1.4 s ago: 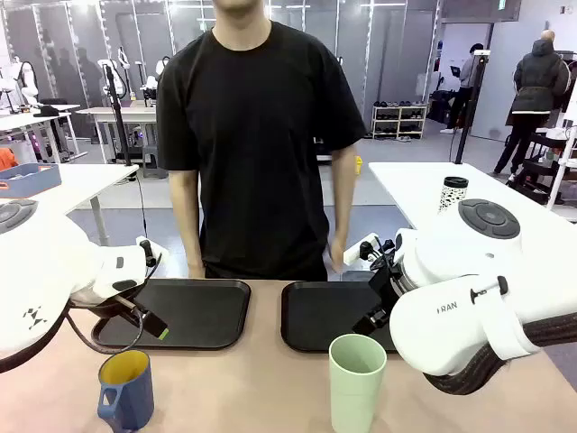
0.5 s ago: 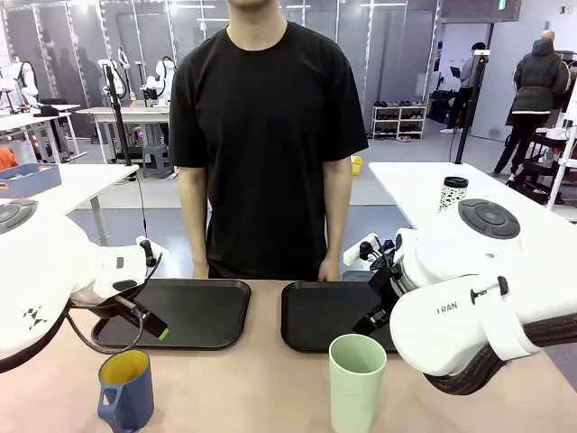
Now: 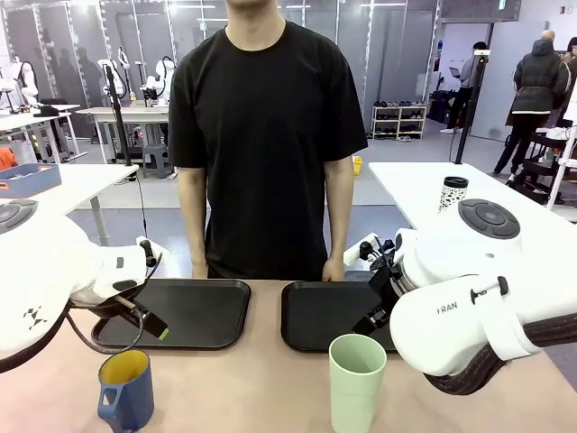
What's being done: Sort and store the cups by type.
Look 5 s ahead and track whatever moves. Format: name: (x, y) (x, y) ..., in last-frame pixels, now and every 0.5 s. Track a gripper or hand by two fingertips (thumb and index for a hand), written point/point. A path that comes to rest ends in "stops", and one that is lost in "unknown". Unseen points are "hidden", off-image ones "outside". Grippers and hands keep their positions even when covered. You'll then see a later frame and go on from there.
hand on the left: (206, 289)/(200, 299) (206, 289)/(200, 299) (206, 289)/(200, 299) (206, 289)/(201, 299) (207, 289)/(201, 299) (207, 289)/(202, 299) (207, 289)/(202, 299) (206, 289)/(201, 299) (206, 289)/(200, 299) (203, 287)/(197, 297) (193, 284)/(188, 294)
hand on the right: (325, 281)/(330, 289) (323, 280)/(329, 288) (322, 280)/(328, 287) (321, 280)/(327, 286) (320, 280)/(326, 286) (319, 280)/(326, 285) (319, 280)/(325, 285) (319, 279)/(325, 285) (318, 277)/(325, 282) (322, 112)/(334, 100) (308, 247)/(337, 284)
robot's left gripper: (164, 334)/(136, 314) (164, 334)/(136, 314) (158, 312)/(128, 293) (151, 257)/(117, 236) (150, 250)/(116, 227) (110, 268)/(76, 250) (111, 292)/(77, 280) (110, 284)/(76, 274) stops
robot's right gripper: (389, 311)/(358, 333) (389, 311)/(358, 333) (393, 295)/(362, 316) (414, 225)/(376, 248) (414, 221)/(376, 246) (446, 244)/(409, 264) (457, 266)/(422, 281) stops

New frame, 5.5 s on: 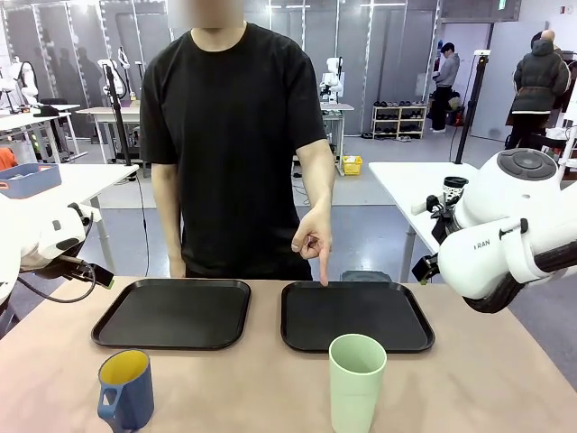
hand on the left: (183, 284)/(179, 294) (191, 289)/(187, 299) (205, 290)/(199, 300) stops
hand on the right: (296, 249)/(325, 285) (298, 258)/(325, 297) (305, 266)/(329, 307) stops
robot's right gripper: (457, 267)/(422, 280) (457, 267)/(422, 280) (437, 253)/(416, 280) (439, 252)/(443, 287) (446, 251)/(453, 287) (445, 269)/(454, 304) (437, 310)/(449, 349) (406, 319)/(414, 356) (393, 338)/(407, 376) (392, 347)/(413, 384) (393, 353)/(414, 391)

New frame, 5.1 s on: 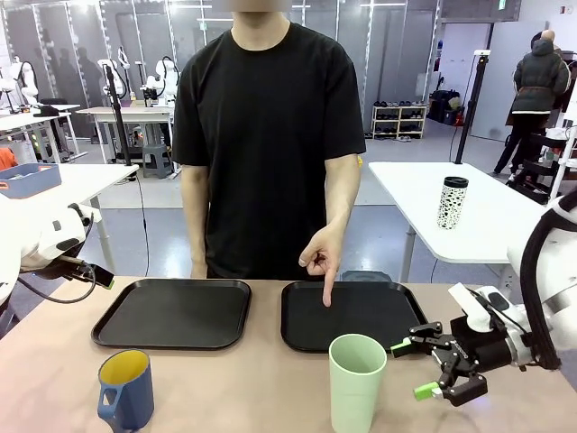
light green tumbler: (356, 384) (356, 384) (356, 384) (356, 384) (356, 384) (352, 386) (349, 385) (347, 385) (345, 383) (346, 373) (347, 363)
hand on the right: (303, 264)/(327, 305) (302, 263)/(326, 305) (302, 262)/(327, 304) (301, 262)/(326, 304) (300, 262)/(325, 303) (299, 262)/(325, 304) (299, 262)/(324, 304) (299, 262)/(324, 304) (301, 264)/(324, 303) (311, 269)/(328, 296) (322, 275)/(331, 289)
robot's right gripper: (392, 356)/(412, 394) (391, 359)/(412, 397) (385, 364)/(406, 402) (370, 370)/(390, 408) (360, 374)/(382, 413) (351, 376)/(374, 415) (337, 370)/(358, 407) (327, 373)/(349, 410) (320, 379)/(341, 412) (318, 381)/(328, 397) (319, 372)/(339, 404)

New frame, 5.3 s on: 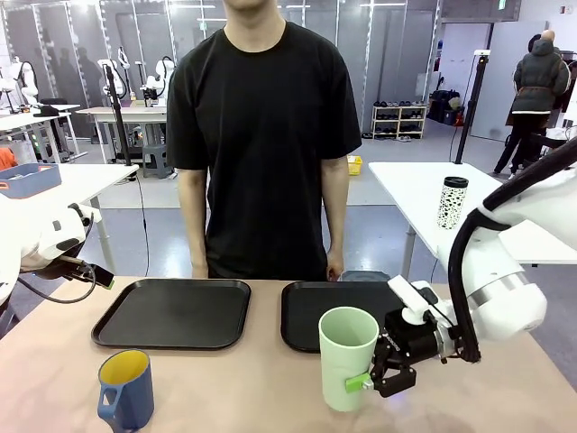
light green tumbler: (347, 357) (348, 353) (348, 351) (348, 351) (348, 351) (348, 351) (350, 345) (360, 318) (363, 285) (364, 274) (366, 277)
hand on the left: (206, 290)/(201, 300) (206, 290)/(200, 300) (204, 290)/(199, 300) (203, 288)/(197, 298) (199, 287)/(193, 297) (192, 286)/(187, 296) (193, 288)/(187, 298) (201, 289)/(195, 299) stops
hand on the right: (328, 279)/(334, 284) (326, 279)/(332, 285) (318, 277)/(324, 282) (317, 152)/(326, 151) (309, 168)/(325, 186) (296, 232)/(315, 265) (293, 235)/(313, 268) (296, 239)/(314, 274) stops
robot's right gripper: (323, 353)/(343, 387) (324, 344)/(343, 379) (324, 344)/(343, 379) (324, 344)/(343, 379) (324, 344)/(343, 379) (324, 344)/(343, 379) (325, 343)/(344, 377) (341, 313)/(355, 342) (347, 282)/(357, 303) (349, 270)/(356, 289) (351, 274)/(357, 292)

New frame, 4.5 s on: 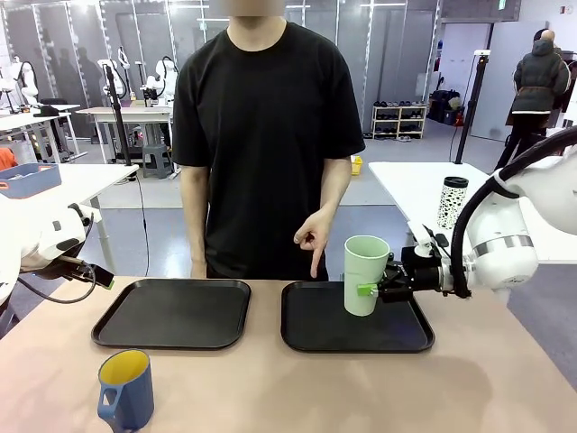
light green tumbler: (364, 274) (366, 277) (363, 286) (360, 290) (359, 293) (362, 293) stops
hand on the left: (205, 288)/(199, 298) (205, 288)/(199, 298) (205, 287)/(199, 297) (205, 287)/(200, 297) (206, 287)/(200, 297) (206, 287)/(200, 297) (205, 287)/(200, 297) (205, 287)/(199, 297) (204, 286)/(198, 296) (201, 281)/(195, 289) (179, 207)/(169, 214)
hand on the right: (297, 241)/(314, 276) (296, 239)/(313, 275) (296, 238)/(313, 273) (297, 237)/(314, 272) (298, 237)/(315, 272) (298, 238)/(316, 273) (307, 250)/(321, 277) (321, 271)/(329, 282) (325, 279)/(332, 284) stops
robot's right gripper: (349, 270)/(356, 289) (351, 274)/(357, 292) (349, 282)/(354, 299) (347, 287)/(350, 303) (349, 288)/(352, 306) (355, 289)/(358, 307) (372, 294)/(374, 311) (394, 295)/(395, 312) (401, 295)/(401, 312) stops

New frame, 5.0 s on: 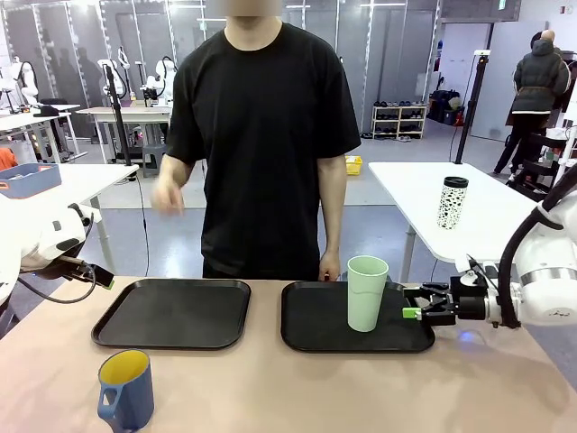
hand on the left: (179, 207)/(169, 214) (174, 61)/(166, 48) (172, 185)/(159, 208) (172, 261)/(155, 305) (175, 265)/(158, 309) (178, 267)/(159, 312) (178, 270)/(158, 315) (179, 270)/(159, 315) (180, 268)/(160, 314) (179, 267)/(160, 313) (182, 265)/(163, 310)
hand on the right: (321, 279)/(327, 283) (320, 277)/(326, 281) (316, 269)/(321, 273) (315, 267)/(319, 271) (318, 272)/(322, 277) (329, 278)/(334, 284) (332, 280)/(338, 286) stops
robot's left gripper: (110, 286)/(77, 275) (110, 286)/(77, 275) (110, 286)/(77, 275) (110, 286)/(77, 275) (110, 286)/(77, 275) (104, 286)/(72, 271) (78, 297)/(65, 267) (49, 314)/(61, 278) (50, 312)/(63, 276) (55, 325)/(70, 289) (37, 362)/(61, 323)
robot's right gripper: (402, 294)/(402, 312) (440, 277)/(435, 301) (462, 303)/(467, 336) (477, 314)/(490, 351) stops

